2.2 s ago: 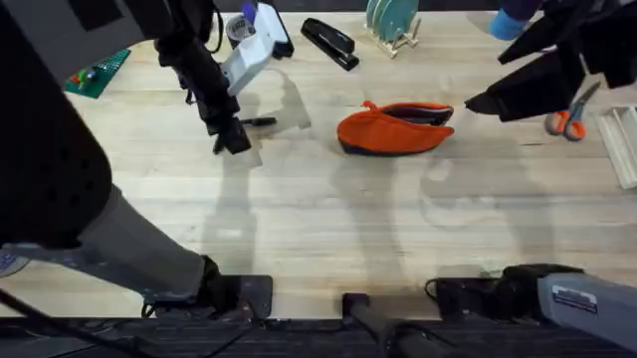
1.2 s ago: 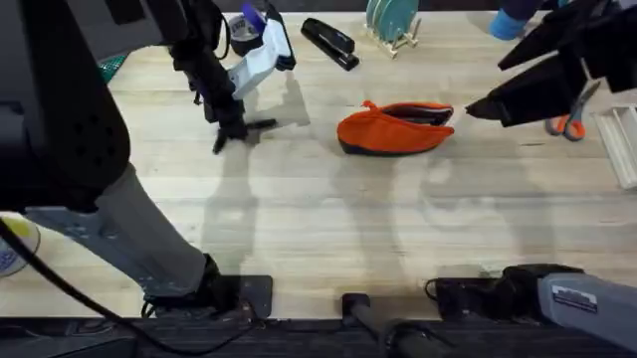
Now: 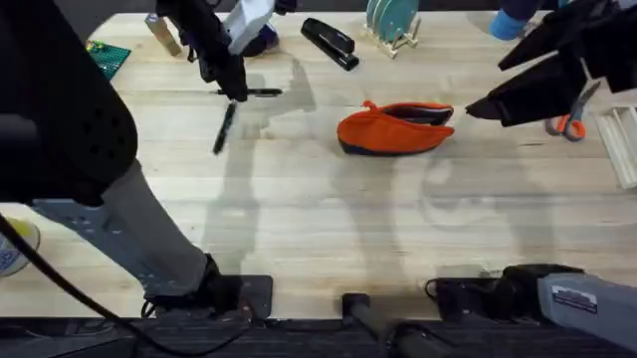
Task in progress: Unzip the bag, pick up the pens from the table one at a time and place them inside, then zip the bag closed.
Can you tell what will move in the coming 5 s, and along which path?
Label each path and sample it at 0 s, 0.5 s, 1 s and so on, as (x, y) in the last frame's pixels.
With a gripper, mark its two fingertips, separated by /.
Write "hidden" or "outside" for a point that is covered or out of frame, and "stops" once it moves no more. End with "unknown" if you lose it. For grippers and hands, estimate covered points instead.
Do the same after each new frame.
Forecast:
black pen with silver clip: (247, 92) (246, 72) (255, 54) (313, 57) (382, 69) (426, 76) (429, 88) (423, 98) (425, 102) (424, 104) (419, 117)
robot's left gripper: (248, 93)/(248, 93) (240, 70)/(240, 71) (252, 53)/(252, 53) (311, 59)/(311, 59) (375, 69)/(375, 69) (428, 73)/(428, 74) (426, 90)/(426, 90) (421, 100)/(421, 100) (426, 99)/(426, 100) (424, 106)/(424, 106) (416, 119)/(416, 119)
robot's right gripper: (470, 103)/(500, 64) (470, 103)/(500, 64) (471, 106)/(500, 68) (479, 113)/(510, 71) (497, 116)/(537, 69) stops

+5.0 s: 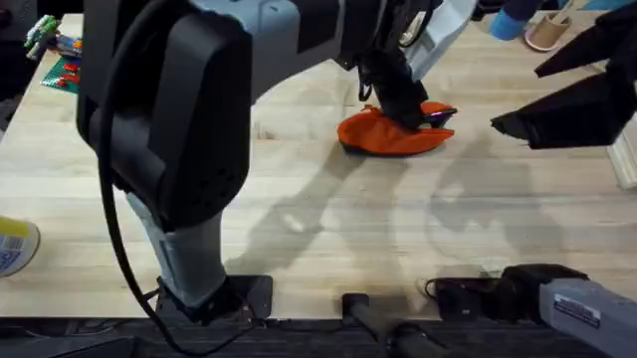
robot's left gripper: (416, 119)/(416, 119) (407, 104)/(425, 137) (407, 101)/(425, 134) (382, 66)/(405, 103) (348, 45)/(376, 80) (286, 52)/(320, 77) (221, 73)/(260, 86) (198, 99)/(237, 108) (206, 112)/(243, 122) (204, 107)/(242, 118) (209, 115)/(242, 124)

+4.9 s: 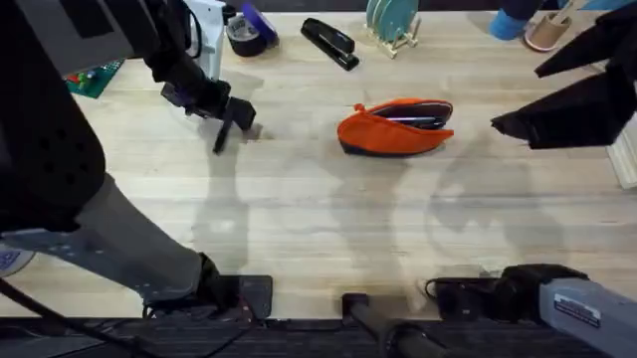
black pen with teal accent: (224, 128) (227, 126) (221, 116) (216, 106) (252, 98) (299, 96) (345, 100) (380, 101) (400, 101) (421, 103) (424, 106)
robot's left gripper: (207, 114)/(243, 124) (229, 120)/(229, 120) (229, 120)/(229, 120) (220, 99)/(220, 99) (236, 74)/(236, 74) (305, 91)/(305, 91) (351, 100)/(351, 100) (388, 96)/(388, 96) (403, 93)/(403, 93) (427, 103)/(427, 103) (430, 107)/(430, 107)

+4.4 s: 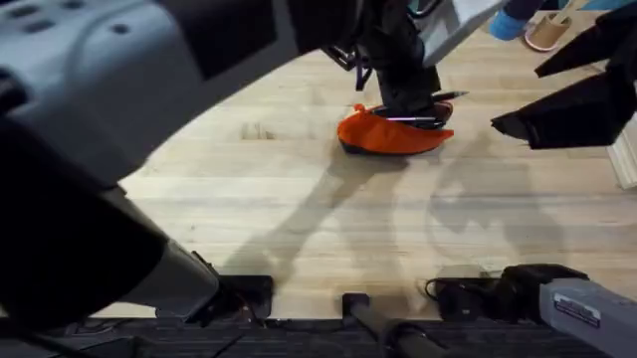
black pen with teal accent: (420, 102) (423, 105) (426, 108) (416, 116) (414, 116) (412, 119) stops
robot's left gripper: (425, 100)/(425, 100) (429, 109)/(429, 109) (432, 106)/(432, 106) (424, 114)/(424, 114) (421, 110)/(422, 116) (416, 91)/(426, 135) (413, 86)/(424, 130) (385, 66)/(401, 112) (328, 43)/(354, 86) (286, 23)/(312, 59) (284, 69)/(298, 106)
robot's right gripper: (497, 115)/(538, 70) (497, 115)/(538, 70) (497, 115)/(538, 70) (497, 115)/(538, 70) (497, 115)/(538, 70) (497, 115)/(538, 70) (497, 115)/(538, 70) (497, 116)/(538, 71) (498, 121)/(538, 76) (493, 69)/(545, 36) (472, 31)/(523, 38)

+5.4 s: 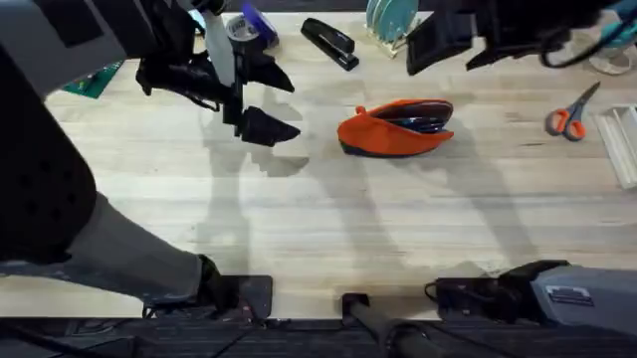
robot's right gripper: (414, 66)/(467, 62) (364, 61)/(414, 49) (351, 83)/(400, 72) (357, 96)/(408, 87) (355, 93)/(407, 85) (338, 96)/(389, 86) (335, 104)/(384, 93) (336, 106)/(382, 93) (334, 108)/(379, 96) (339, 114)/(382, 101) (345, 116)/(382, 105)

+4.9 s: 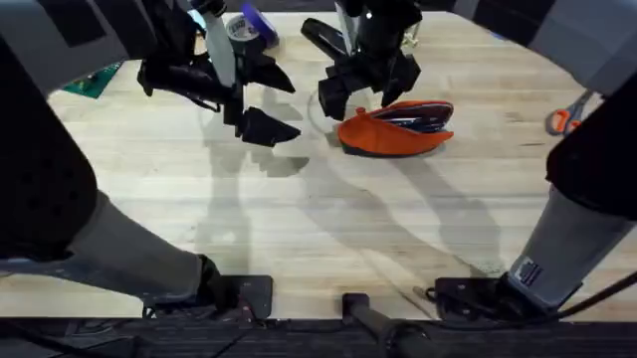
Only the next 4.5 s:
robot's left gripper: (294, 91)/(300, 127) (294, 91)/(300, 127) (294, 91)/(300, 127) (294, 91)/(300, 127) (294, 91)/(300, 127) (294, 90)/(300, 126) (294, 88)/(300, 125) (311, 93)/(313, 129) (337, 99)/(336, 135) (354, 99)/(353, 131)
robot's right gripper: (343, 115)/(381, 103) (349, 114)/(376, 106) (360, 110)/(365, 109) (363, 110)/(363, 110) (363, 100)/(363, 100) (363, 92)/(363, 92) stops

